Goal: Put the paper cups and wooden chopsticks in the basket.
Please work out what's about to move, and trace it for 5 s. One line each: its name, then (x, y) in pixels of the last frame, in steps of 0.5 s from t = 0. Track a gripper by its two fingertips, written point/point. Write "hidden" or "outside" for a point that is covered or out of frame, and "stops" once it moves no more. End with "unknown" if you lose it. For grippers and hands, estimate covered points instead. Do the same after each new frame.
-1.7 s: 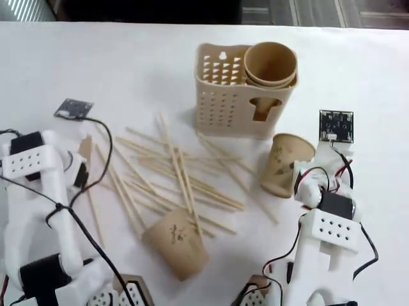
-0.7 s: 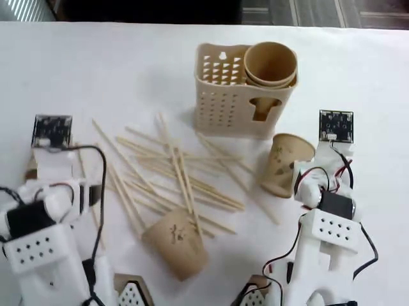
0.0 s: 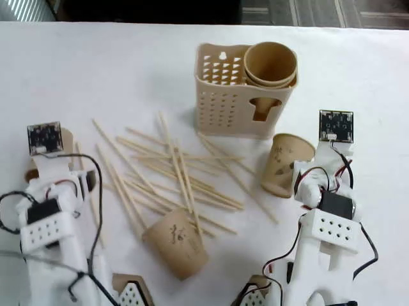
brown paper cup: (51, 156) (50, 126) (67, 89) (159, 36) (232, 39) (246, 44) (255, 52) (262, 60) (270, 69) (270, 69) (273, 70)
left gripper: (45, 163)/(55, 161) (44, 139)/(53, 137) (61, 107)/(69, 106) (153, 54)/(160, 56) (231, 50)/(237, 53) (245, 54)/(252, 58) (205, 59)/(216, 64) (154, 64)/(169, 70) (102, 69)/(121, 75) (110, 101)/(127, 107) (109, 125)/(125, 131)
right gripper: (323, 171)/(330, 172) (323, 171)/(330, 172) (323, 171)/(330, 172) (323, 171)/(330, 172) (323, 171)/(330, 172) (323, 171)/(330, 172) (324, 167)/(332, 168) (326, 162)/(335, 163) (327, 157)/(337, 158) (312, 144)/(328, 147) (297, 150)/(315, 150)

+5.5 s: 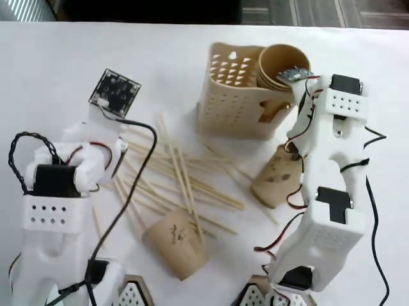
brown paper cup: (282, 73) (270, 71) stops
brown paper cup: (282, 176) (277, 170) (296, 162) (316, 154) (335, 123) (313, 88) (280, 51) (248, 14) hidden hidden hidden
left gripper: (105, 131)/(120, 137) (105, 131)/(120, 137) (107, 134)/(122, 139) (109, 136)/(124, 142) (111, 141)/(126, 147) (113, 144)/(127, 151) (113, 146)/(128, 153) (114, 149)/(129, 156) (97, 150)/(112, 156) (105, 151)/(127, 163) (152, 191)/(164, 217)
right gripper: (297, 157)/(309, 157) (291, 156)/(299, 156) (312, 149)/(319, 147) (332, 142)/(339, 139) (354, 113)/(361, 110) (365, 116)/(373, 114) (373, 126)/(382, 127) (382, 137)/(391, 139) (380, 142)/(389, 143) (378, 145)/(387, 147) (366, 154)/(374, 156)

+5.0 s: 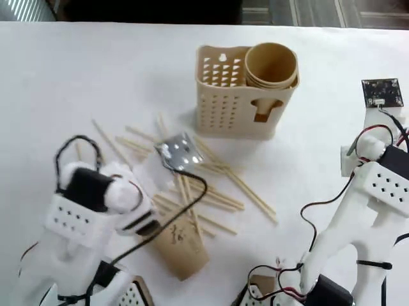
brown paper cup: (176, 244) (176, 244) (180, 244) (185, 239) (202, 202) (241, 117) (254, 69) (267, 40) stops
left gripper: (152, 191)/(164, 217) (164, 215)/(171, 240) (168, 221)/(174, 233) (174, 216)/(177, 222) (185, 182)/(187, 187) (201, 102)/(204, 107) (214, 57)/(218, 62) (235, 25)/(239, 29) (237, 27)/(242, 31) (209, 64)/(214, 68) (153, 98)/(158, 100)
right gripper: (366, 154)/(374, 156) (366, 154)/(375, 156) (365, 153)/(374, 155) (362, 152)/(371, 154) (361, 152)/(370, 154) (361, 152)/(370, 154) (361, 152)/(369, 154) (360, 153)/(369, 156) (360, 153)/(369, 156) (340, 128)/(350, 129) (311, 91)/(321, 89)

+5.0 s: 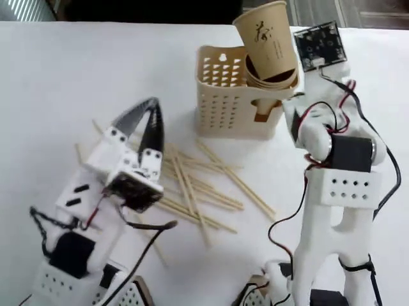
brown paper cup: (267, 41) (267, 41) (263, 43) (268, 59) (272, 65) stops
left gripper: (153, 98)/(158, 100) (153, 136)/(158, 139) (154, 138)/(159, 140) (148, 136)/(153, 138) (143, 135)/(148, 137) (126, 131)/(131, 132) (98, 129)/(104, 130) (75, 148)/(80, 148) (79, 168)/(84, 168) (81, 171)/(86, 171) (81, 171)/(86, 171)
right gripper: (311, 91)/(321, 89) (295, 64)/(305, 62) (288, 54)/(297, 53) (289, 59)/(305, 57) (292, 60)/(306, 58) (286, 74)/(296, 72) (262, 104)/(274, 100) (200, 157)/(213, 147) (167, 179)/(186, 163) (168, 183)/(191, 164) (173, 184)/(192, 167)

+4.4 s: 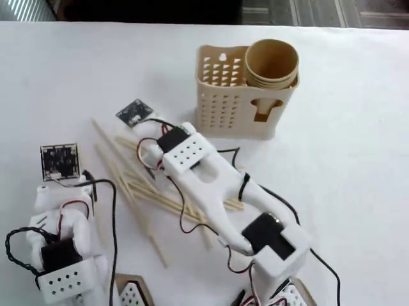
wooden chopstick: (176, 163) (176, 163) (177, 163) (176, 165) (175, 167) (175, 167) (173, 168) (172, 170) stops
right gripper: (167, 182)/(190, 163) (172, 183)/(192, 167) (177, 184)/(193, 170) (180, 184)/(191, 174) (176, 177)/(186, 168) (170, 179)/(185, 166) (170, 186)/(183, 174) (173, 186)/(181, 178) (176, 187)/(184, 179) (179, 190)/(188, 181) (167, 179)/(177, 170)

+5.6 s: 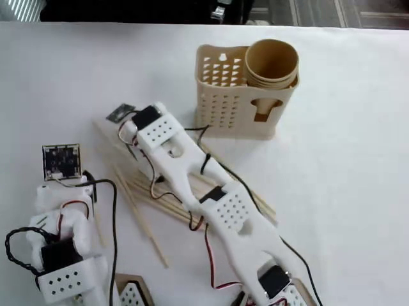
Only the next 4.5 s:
brown paper cup: hidden (277, 34) (272, 61) stops
wooden chopstick: (153, 159) (152, 158) (152, 158) (149, 153) (148, 141) (158, 151) (168, 158) (171, 156) stops
right gripper: (160, 178)/(167, 170) (162, 175)/(169, 168) (162, 175)/(169, 168) (160, 162)/(166, 157) (160, 152)/(167, 146) (164, 164)/(173, 156) (166, 168)/(175, 160) (166, 147)/(175, 140) (174, 130)/(183, 123) (190, 126)/(199, 120)

